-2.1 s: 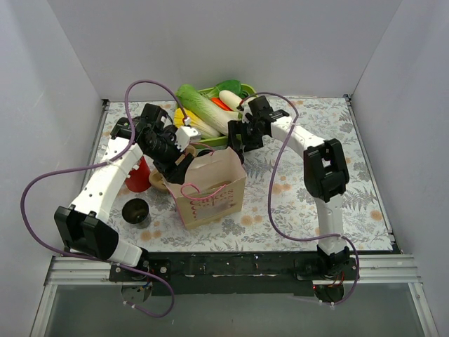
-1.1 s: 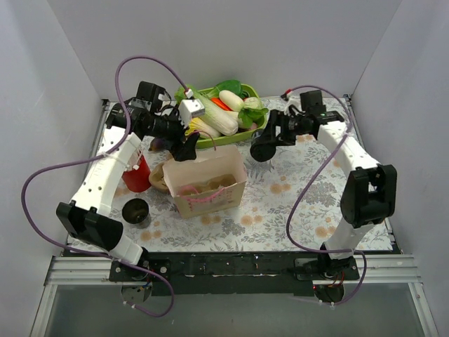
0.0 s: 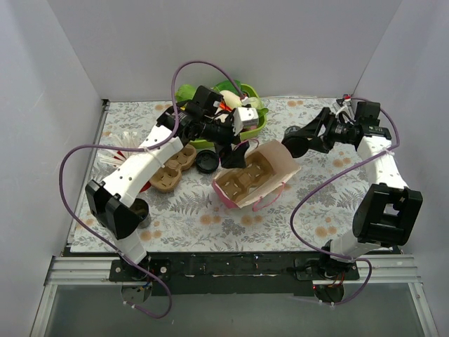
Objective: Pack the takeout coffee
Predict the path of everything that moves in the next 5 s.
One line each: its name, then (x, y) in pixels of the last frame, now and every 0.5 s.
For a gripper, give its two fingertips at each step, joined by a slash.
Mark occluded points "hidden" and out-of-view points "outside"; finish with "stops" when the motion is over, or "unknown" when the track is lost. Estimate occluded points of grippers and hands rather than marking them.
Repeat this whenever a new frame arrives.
paper bag with pink handles: (255, 175) (249, 164) stops
black lidded coffee cup: (295, 143) (297, 145) (304, 142) (311, 142) (312, 143) (313, 144) (313, 144) (313, 144) (313, 144) stops
robot's left gripper: (240, 144)/(246, 166) (235, 145)/(242, 165) (225, 96)/(239, 127) (287, 134)/(285, 167) (309, 142)/(306, 172) (308, 142)/(306, 170) (309, 135)/(310, 164) (312, 137)/(312, 163) (312, 137)/(312, 163) stops
robot's right gripper: (295, 134)/(302, 144) (295, 139)/(302, 149) (309, 133)/(316, 144) (315, 130)/(321, 142) (314, 134)/(318, 148) stops

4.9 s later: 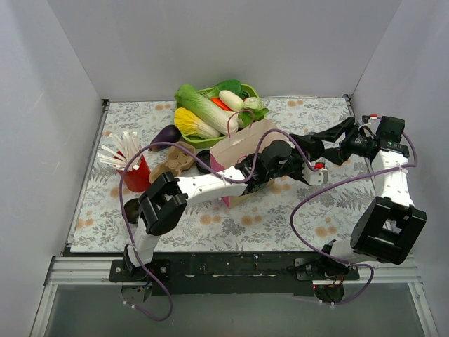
paper bag with pink handles: (248, 164) (248, 164) (248, 164) (248, 164) (248, 164) (247, 164) (247, 165) (248, 165) (248, 165) (256, 183) (259, 173)
black lidded coffee cup: (311, 147) (310, 147) (305, 152) (328, 121) (241, 71) (176, 49) (173, 57) (187, 74) (200, 91) (218, 133) (222, 144)
brown cardboard cup carrier: hidden hidden hidden hidden (248, 172) (248, 172) hidden hidden (249, 172) (254, 190) (258, 179)
robot's left gripper: (310, 138)/(309, 162) (309, 140)/(308, 161) (305, 145)/(304, 167) (322, 111)/(329, 136) (236, 62)/(255, 83) (152, 36)/(182, 56) (152, 42)/(181, 62) (158, 47)/(185, 67) (181, 66)/(201, 89) (208, 119)/(217, 144) (211, 126)/(216, 155)
robot's right gripper: (314, 136)/(317, 151) (313, 137)/(317, 153) (325, 126)/(329, 145) (338, 109)/(346, 122) (299, 98)/(311, 93) (248, 110)/(250, 95) (263, 110)/(269, 98) (254, 128)/(255, 108) (253, 129)/(253, 126) (268, 153)/(268, 153) (279, 151)/(279, 151)

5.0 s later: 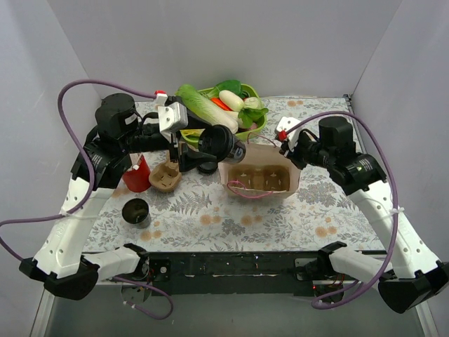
paper bag with pink handles: (260, 172) (265, 171) (265, 174) (264, 177) (263, 183) (261, 182) (258, 182) stops
black lidded coffee cup: (222, 145) (245, 163) (250, 167) (255, 171) (258, 173) (260, 175) (261, 176) (263, 178) stops
robot's left gripper: (212, 127)/(217, 155) (241, 144)/(239, 172) (255, 153)/(252, 179) (259, 157)/(254, 182) (259, 165)/(253, 188) (268, 164)/(261, 187) (267, 164)/(261, 187) (270, 168)/(266, 191) (260, 179)/(254, 201) (265, 173)/(260, 195) (269, 169)/(264, 190)
robot's right gripper: (280, 150)/(280, 150) (283, 149)/(283, 149) (284, 151)/(284, 151) (284, 155)/(284, 155) (274, 160)/(274, 160) (272, 158)/(272, 158) (273, 159)/(273, 159) (275, 164)/(275, 164) (275, 159)/(275, 159) (269, 162)/(269, 162) (272, 159)/(272, 159)

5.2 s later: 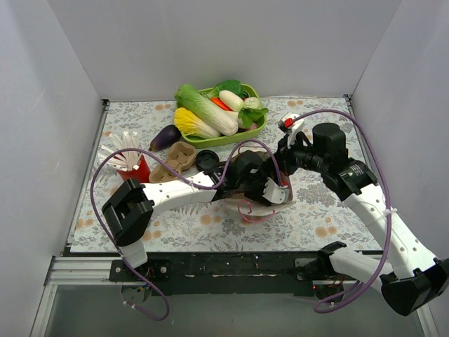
paper bag with pink handles: (258, 183) (259, 183) (260, 182) (260, 180) (259, 176) (258, 178) (256, 180) (253, 179) (252, 178) stops
robot's left gripper: (270, 167)/(265, 188) (272, 166)/(266, 187) (270, 165)/(264, 190) (271, 164)/(268, 191) (271, 166)/(271, 193) (267, 168)/(270, 194) (267, 167)/(273, 192) (268, 168)/(274, 193) (262, 163)/(270, 187) (262, 163)/(273, 184) (261, 160)/(274, 181)
robot's right gripper: (267, 159)/(267, 159) (267, 160)/(267, 160) (269, 158)/(269, 158) (271, 152)/(271, 152) (272, 147)/(272, 147) (269, 147)/(273, 143) (269, 144)/(279, 135) (273, 137)/(284, 127) (284, 121)/(302, 111) (287, 134)/(305, 123) (284, 142)/(299, 131)

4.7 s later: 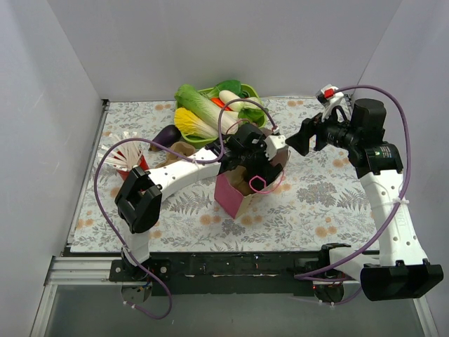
robot's left gripper: (262, 161)/(274, 182) (260, 160)/(273, 180) (260, 164)/(272, 183) (264, 169)/(273, 187) (267, 164)/(269, 181) (273, 160)/(273, 176) (273, 145)/(278, 158) (280, 147)/(275, 159) (282, 106)/(277, 126) (171, 69)/(195, 87) (147, 126)/(163, 134)
robot's right gripper: (286, 139)/(303, 127) (282, 149)/(297, 138) (278, 154)/(291, 145) (279, 149)/(293, 144) (280, 148)/(295, 143) (279, 149)/(293, 145) (280, 150)/(294, 145) (278, 131)/(292, 122) (288, 116)/(305, 107) (294, 113)/(312, 105) (289, 123)/(306, 117)

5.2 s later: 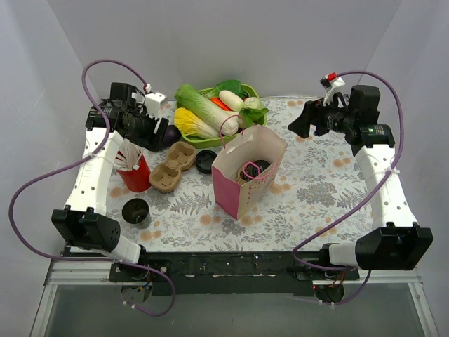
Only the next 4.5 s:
white wrapped straw: (135, 150) (136, 153) (138, 156) (142, 136) (163, 121) (198, 116) (208, 126) (199, 133) (203, 150) (226, 169)
robot's left gripper: (147, 141)/(162, 148) (139, 148)/(155, 155) (144, 152)/(145, 152) (139, 130)/(141, 131) (155, 92)/(156, 93) (189, 91)/(189, 92) (201, 114)/(201, 115) (185, 100)/(186, 101) (198, 117)/(198, 119) (201, 96)/(207, 113)

